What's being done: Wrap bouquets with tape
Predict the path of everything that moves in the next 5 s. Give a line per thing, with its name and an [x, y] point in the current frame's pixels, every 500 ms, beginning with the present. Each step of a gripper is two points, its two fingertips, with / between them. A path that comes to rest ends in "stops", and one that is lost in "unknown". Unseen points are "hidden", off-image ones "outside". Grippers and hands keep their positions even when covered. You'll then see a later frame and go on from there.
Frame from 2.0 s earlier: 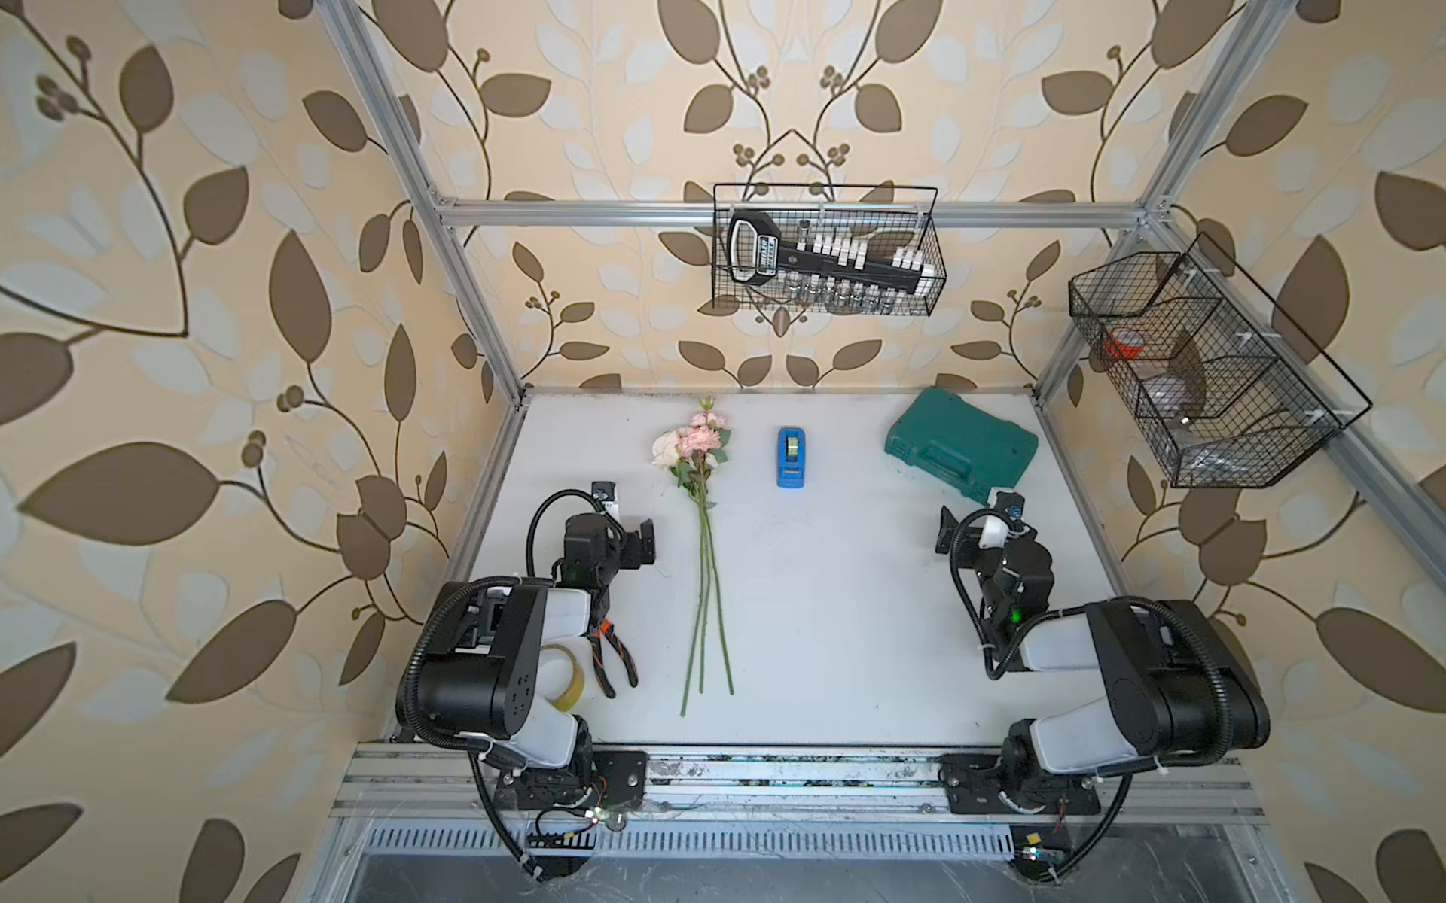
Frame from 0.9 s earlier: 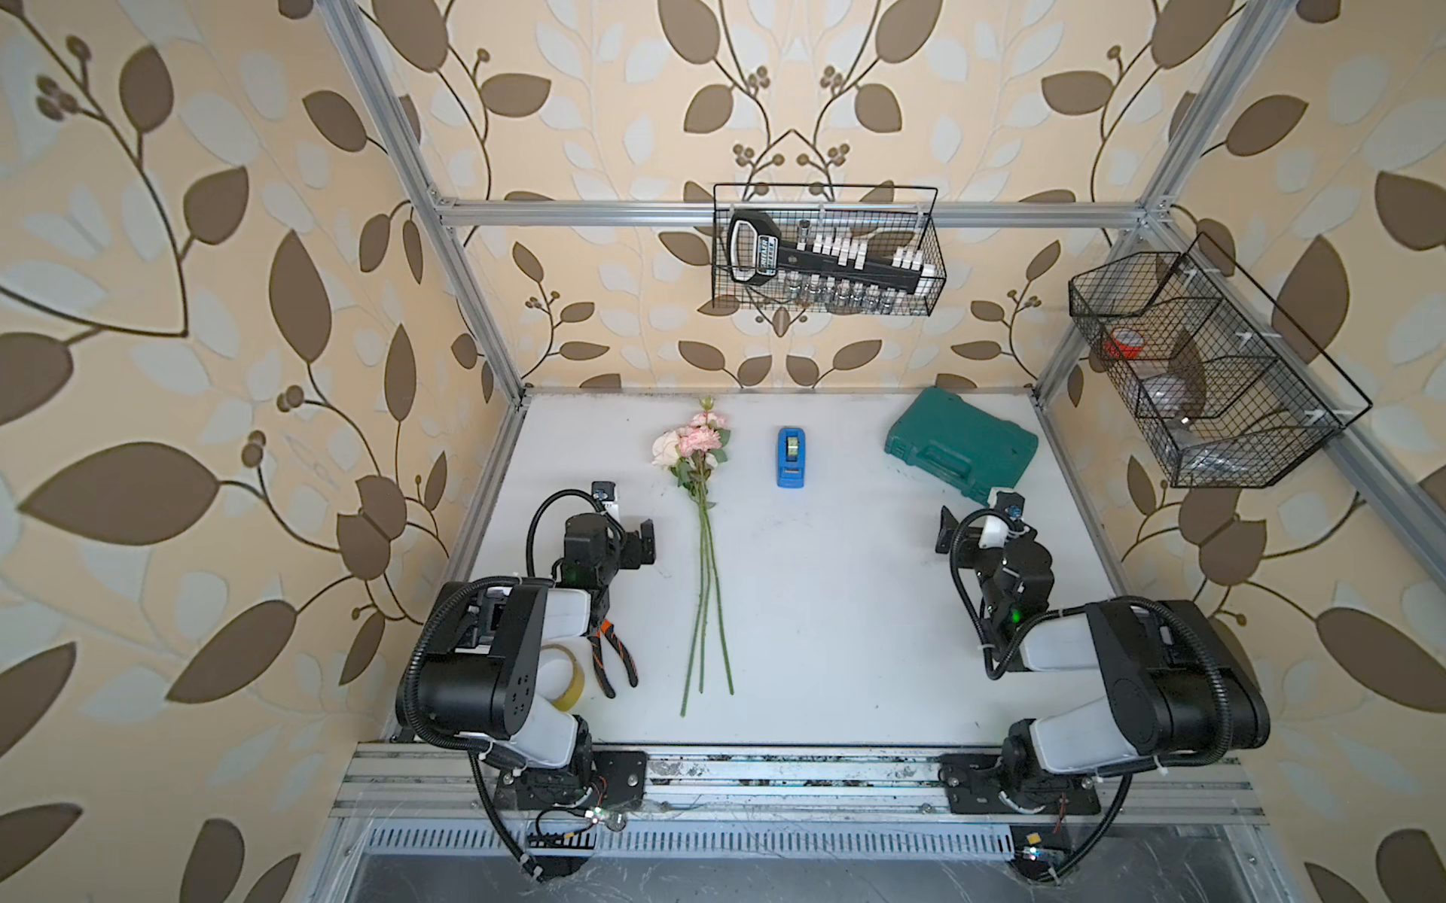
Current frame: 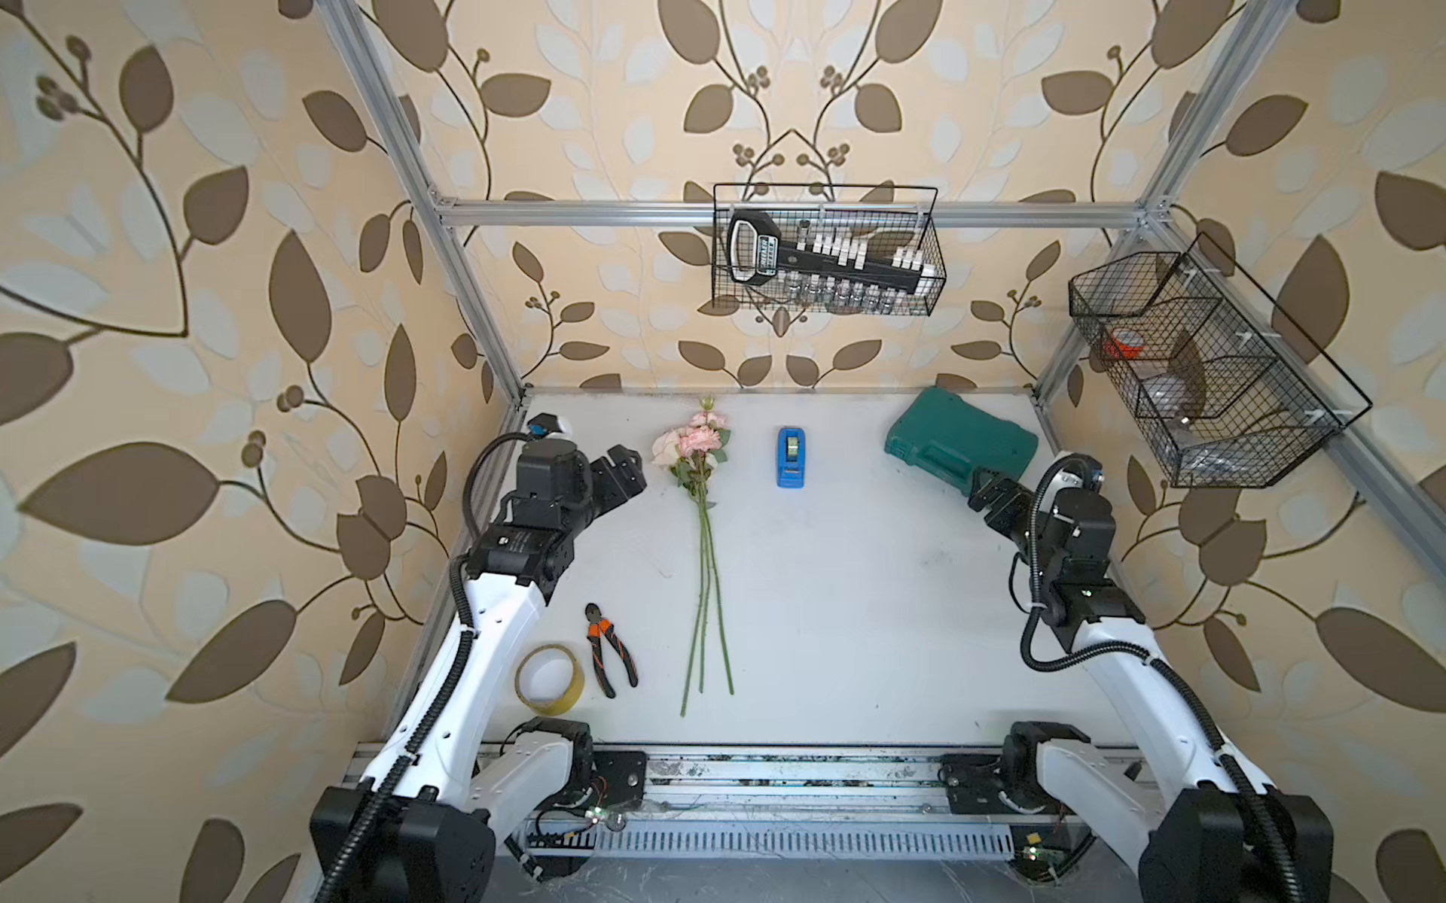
pink flower bouquet with green stems: [698, 524] [698, 524] [698, 524] [703, 524] [705, 519] [713, 477] [794, 512] [856, 526] stops
robot's left gripper: [590, 484]/[638, 458] [660, 567]/[711, 571] [686, 565]/[720, 567] [703, 560]/[720, 560] [704, 556]/[707, 556] [679, 511]/[683, 512] [704, 558]/[705, 561] [772, 527]/[771, 530] [773, 519]/[773, 521] [779, 502]/[774, 548] [755, 465]/[770, 523]
robot's right gripper: [978, 471]/[1023, 499] [952, 483]/[993, 505] [942, 485]/[983, 505] [937, 487]/[977, 506] [936, 487]/[976, 505] [940, 483]/[980, 499] [965, 466]/[1007, 481] [964, 463]/[1005, 477] [946, 468]/[982, 483] [932, 466]/[967, 482] [846, 447]/[865, 457]

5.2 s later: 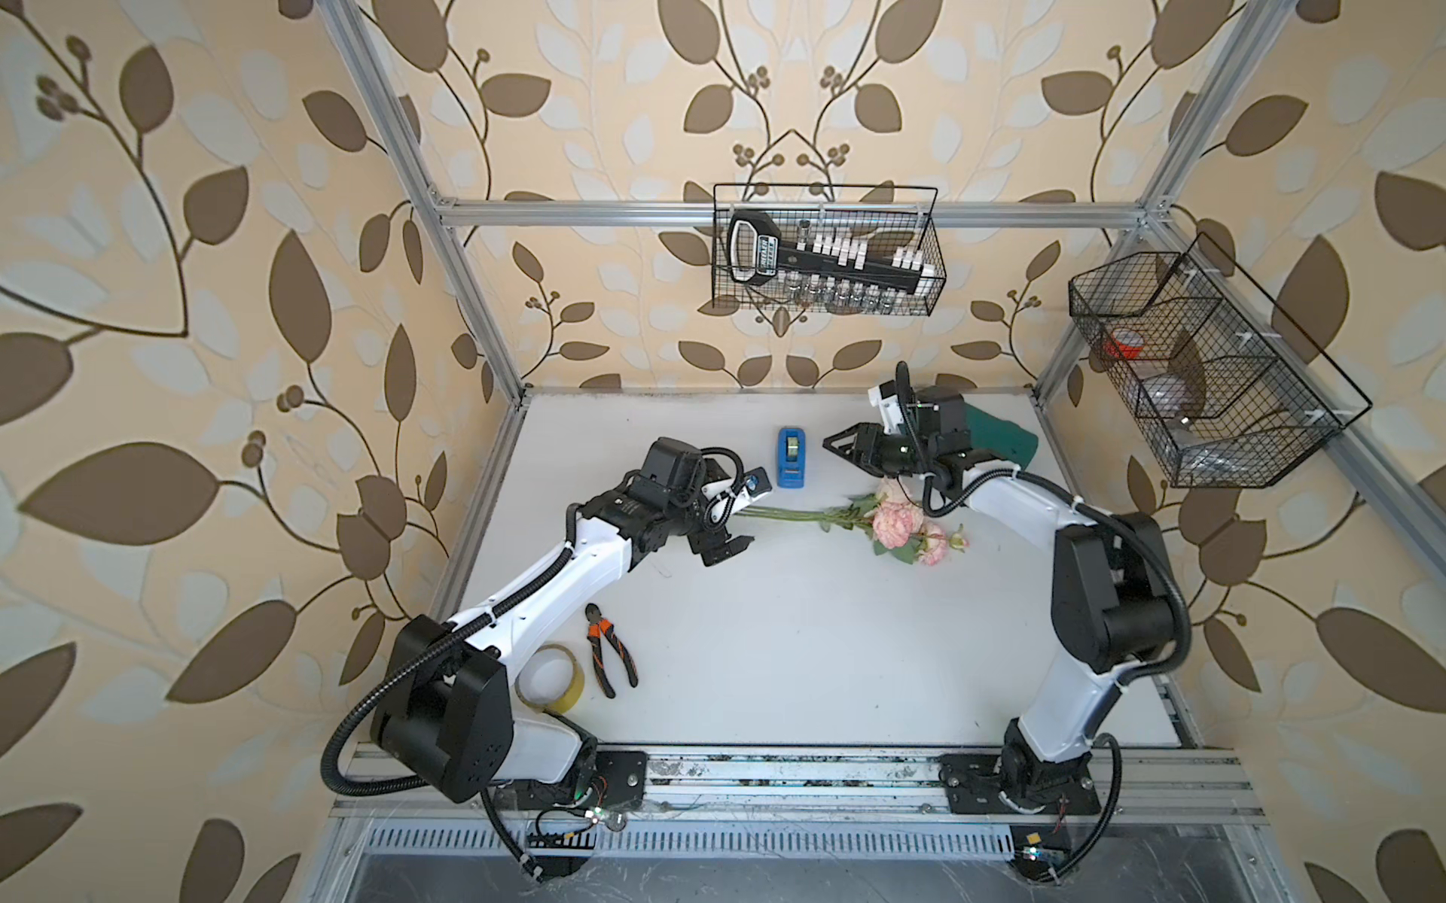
robot's left gripper: [727, 482]/[748, 538] [711, 486]/[743, 538] [720, 501]/[747, 554] [721, 505]/[746, 558] [721, 505]/[746, 559] [720, 508]/[745, 561] [720, 507]/[744, 561] [720, 511]/[743, 564] [719, 515]/[740, 568] [716, 504]/[733, 555] [719, 490]/[729, 537]
robot's right gripper: [826, 442]/[838, 450] [803, 452]/[814, 461] [797, 456]/[805, 465] [798, 454]/[806, 464] [797, 451]/[805, 460] [791, 456]/[799, 464] stops

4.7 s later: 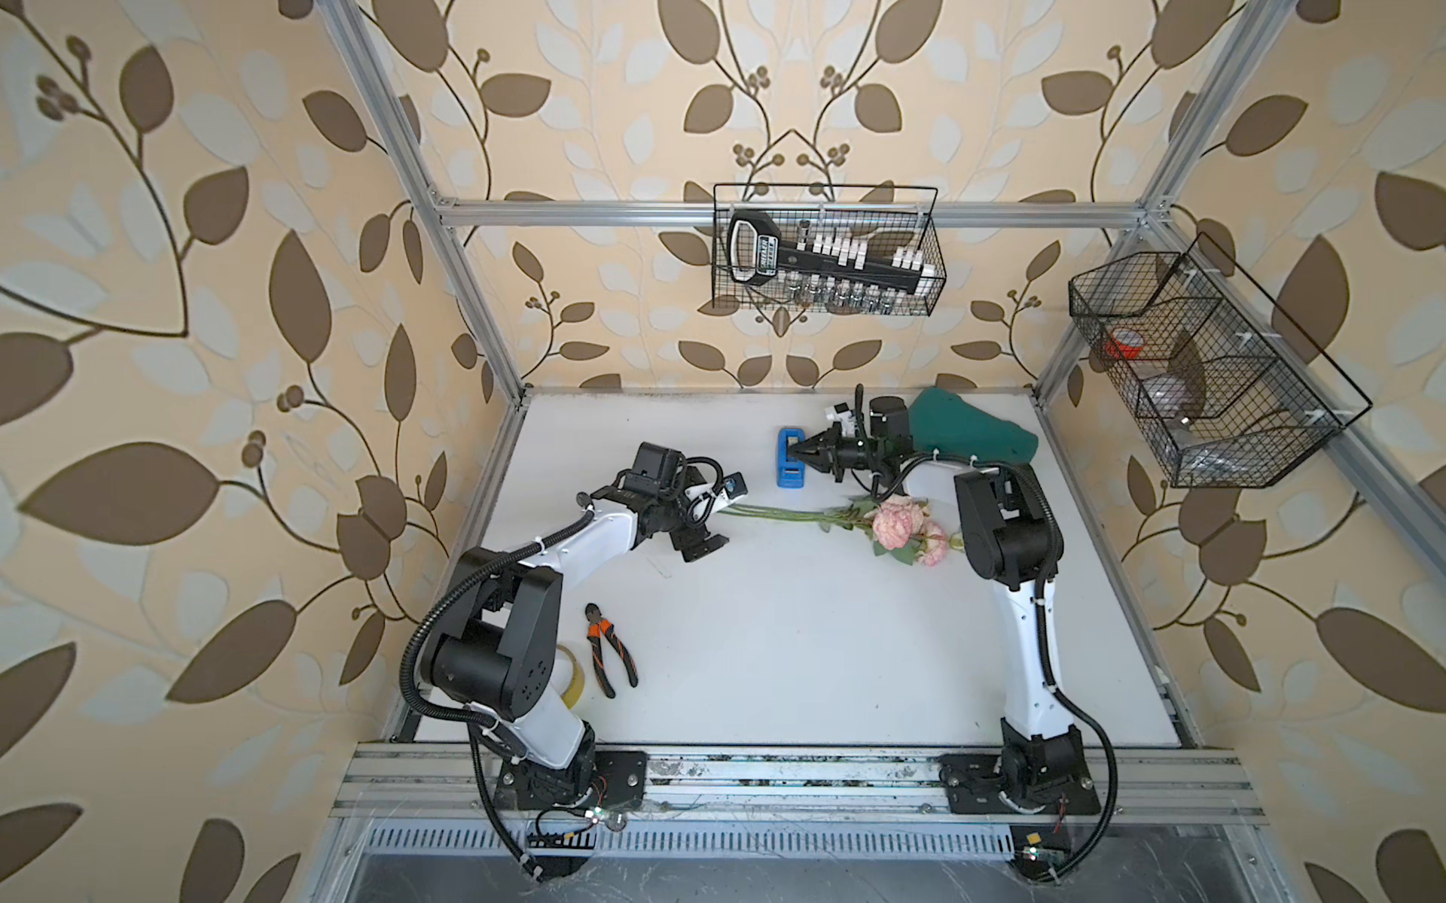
robot's left gripper: [709, 492]/[726, 542] [725, 491]/[731, 536] [739, 499]/[739, 532] [744, 501]/[741, 519] [744, 505]/[743, 507] [748, 525]/[747, 527] [754, 521]/[753, 523] stops
robot's right gripper: [788, 448]/[789, 449] [793, 460]/[793, 461] [797, 464]/[797, 465] [802, 470]/[802, 471] [809, 468]/[809, 469] [803, 489]/[804, 490] [793, 519]/[794, 520] [783, 536]/[784, 536] [787, 537]/[788, 538] [791, 526]/[792, 527] [790, 524]/[804, 531]

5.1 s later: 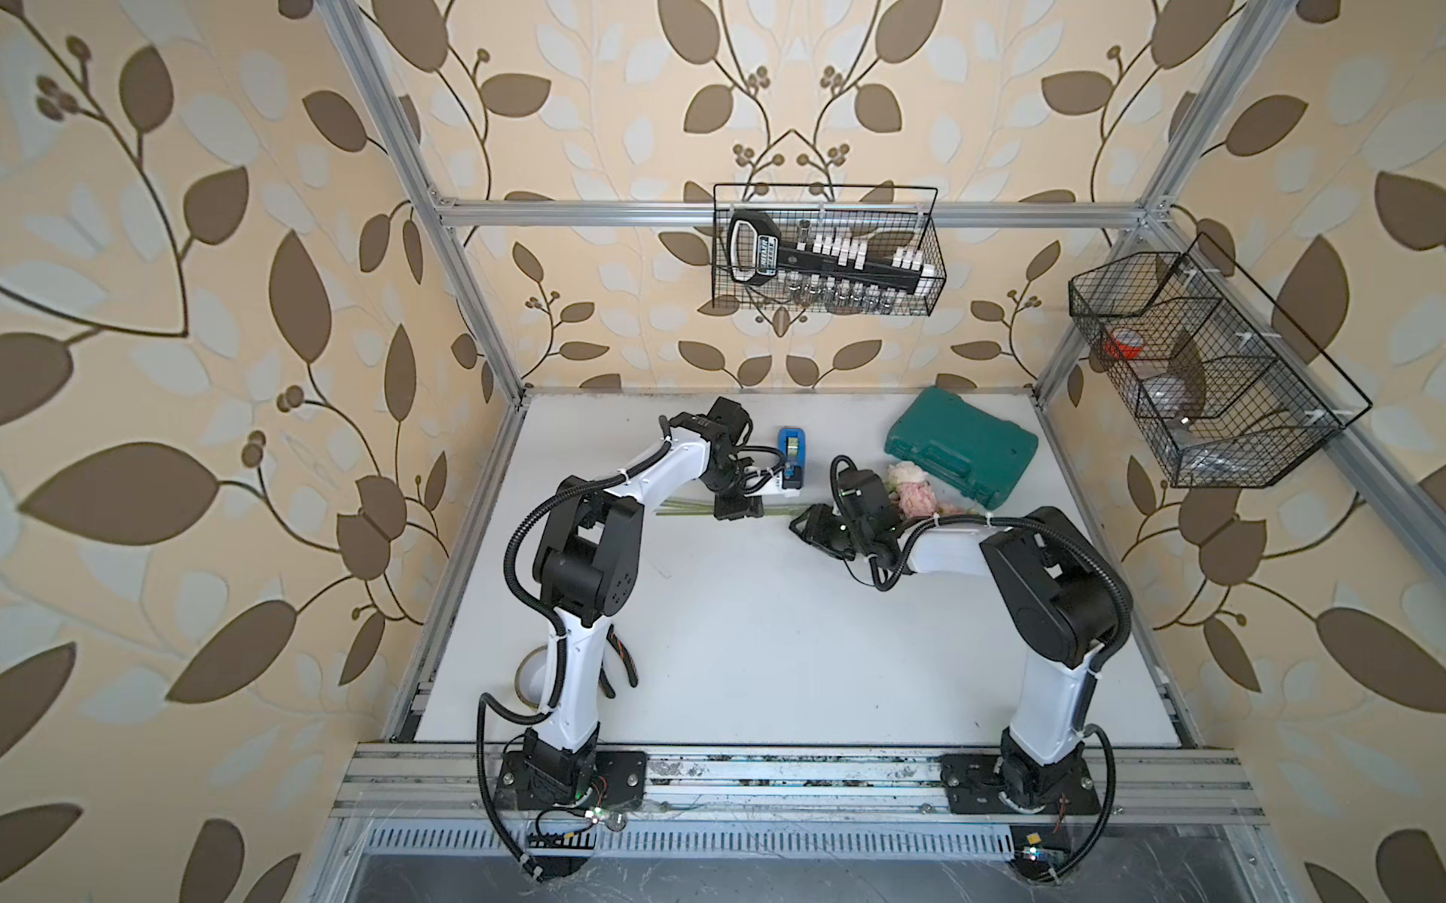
robot's right gripper: [792, 525]/[810, 534] [816, 508]/[844, 508] [822, 536]/[835, 510] [802, 536]/[806, 503] [791, 527]/[793, 497] [790, 521]/[790, 502] [790, 511]/[790, 507] [794, 503]/[794, 500] [796, 506]/[795, 503] [805, 517]/[806, 496] [824, 502]/[833, 460]

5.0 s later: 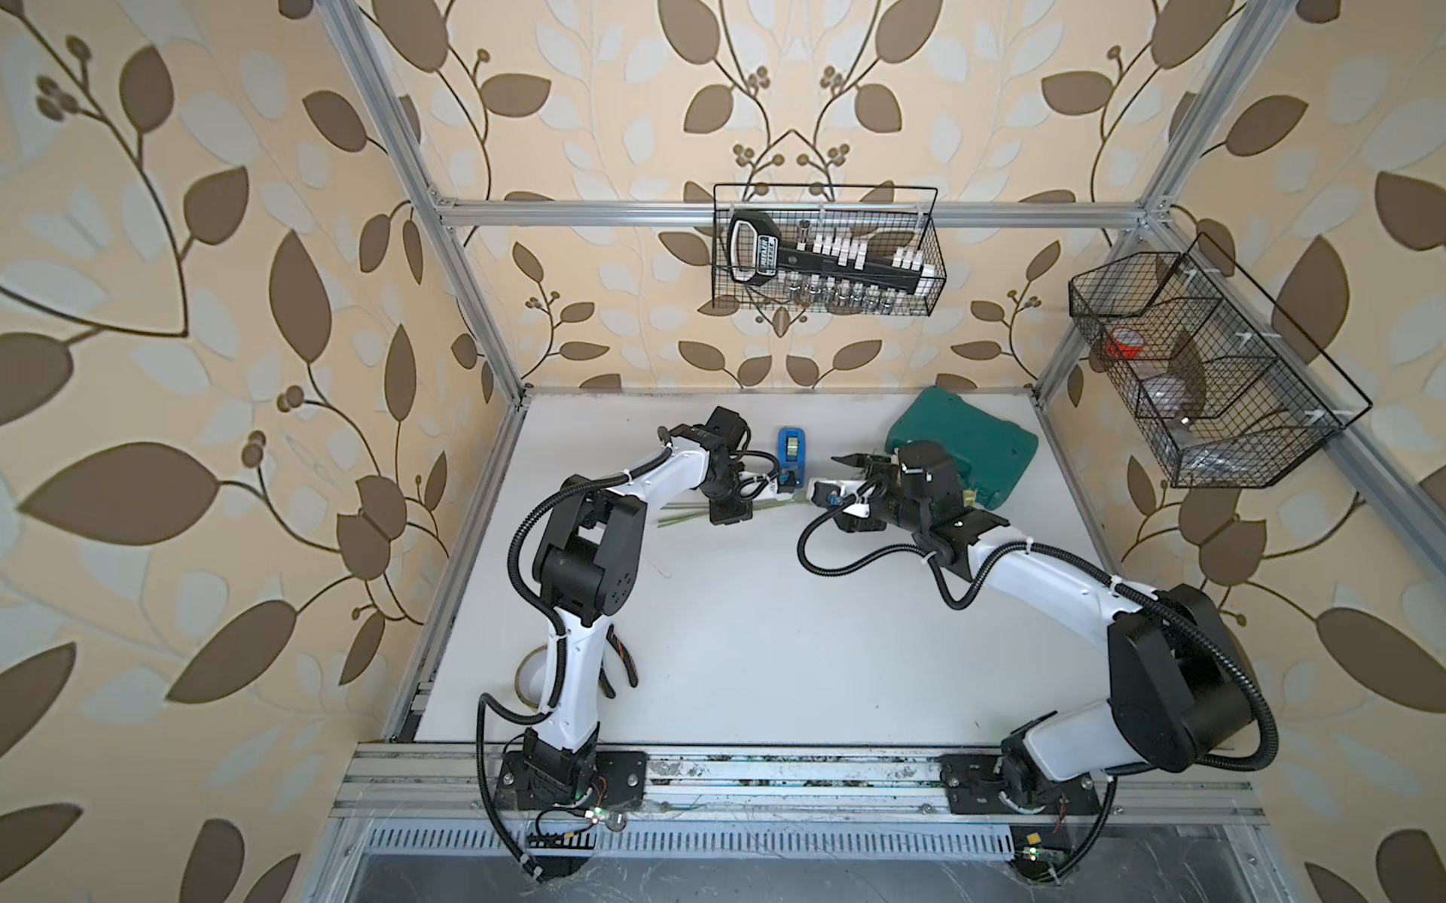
robot's left gripper: [749, 513]/[749, 516] [753, 499]/[753, 502] [754, 489]/[754, 492] [757, 480]/[757, 483] [758, 475]/[758, 481] [732, 475]/[735, 521] [743, 480]/[744, 523] [757, 493]/[755, 529] [763, 514]/[763, 520] [753, 519]/[753, 522] [757, 504]/[757, 507]
robot's right gripper: [824, 502]/[833, 460] [814, 500]/[820, 463] [808, 501]/[813, 470] [810, 506]/[813, 483] [810, 495]/[811, 490] [816, 498]/[817, 493] [818, 502]/[818, 497] [819, 498]/[819, 493] [819, 500]/[819, 495] [820, 516]/[823, 480] [831, 476]/[844, 444]

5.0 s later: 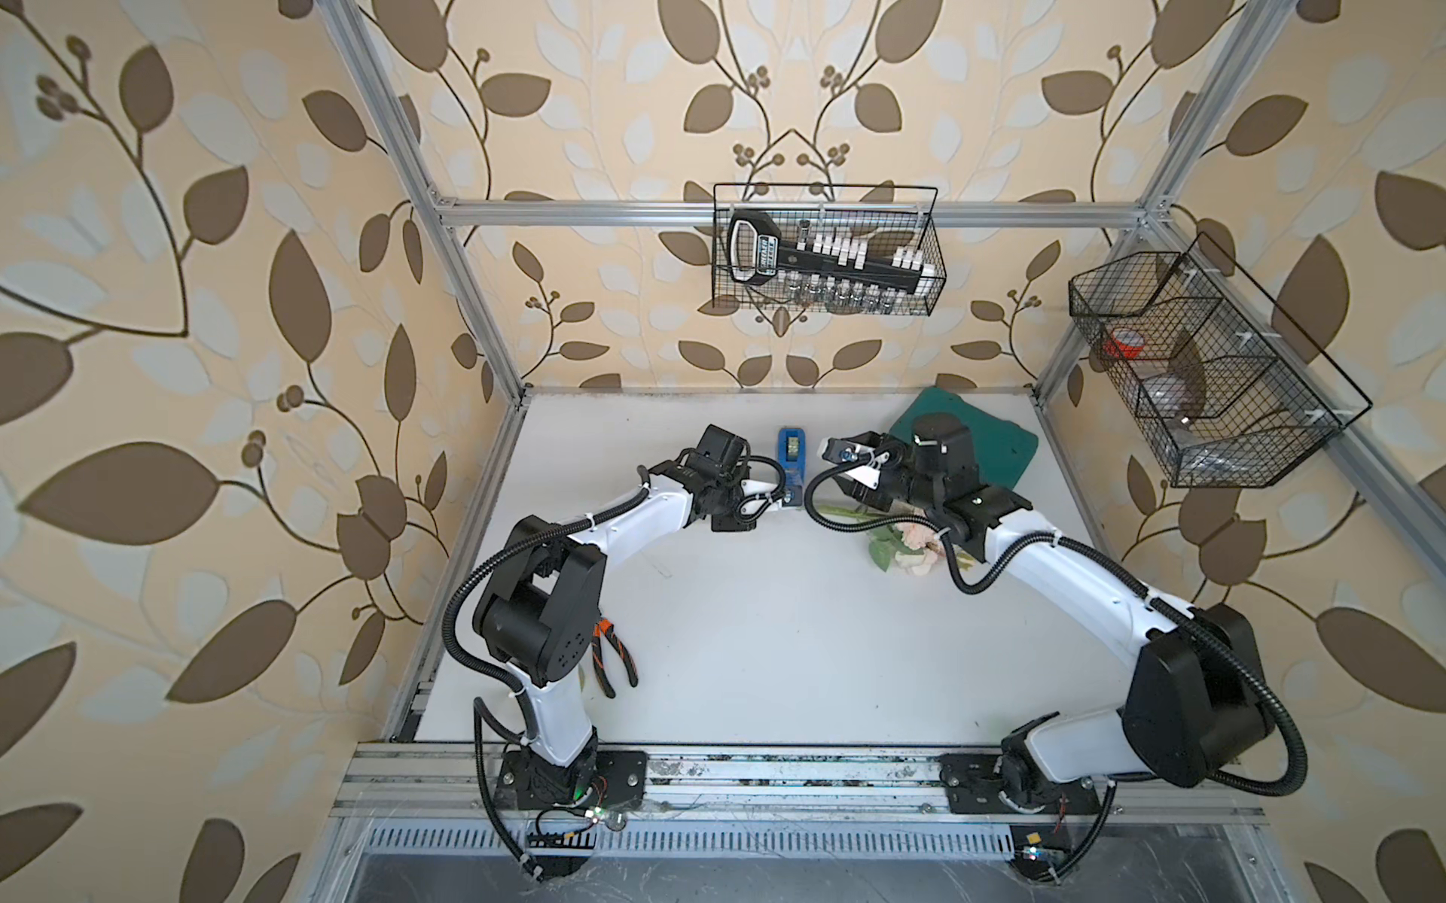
robot's left gripper: [757, 504]/[757, 507] [758, 494]/[758, 497] [760, 482]/[760, 485] [757, 480]/[757, 483] [739, 470]/[743, 512] [715, 488]/[721, 545] [735, 495]/[737, 543] [756, 503]/[755, 534] [765, 518]/[765, 522] [765, 529]/[764, 534] [762, 530]/[762, 534]
robot's right gripper: [830, 474]/[842, 443] [815, 501]/[820, 479] [815, 518]/[820, 496] [814, 506]/[815, 503] [811, 502]/[812, 499] [818, 506]/[818, 502] [814, 502]/[814, 498] [813, 498]/[813, 494] [813, 506]/[812, 496] [827, 508]/[841, 469] [817, 423]/[841, 414]

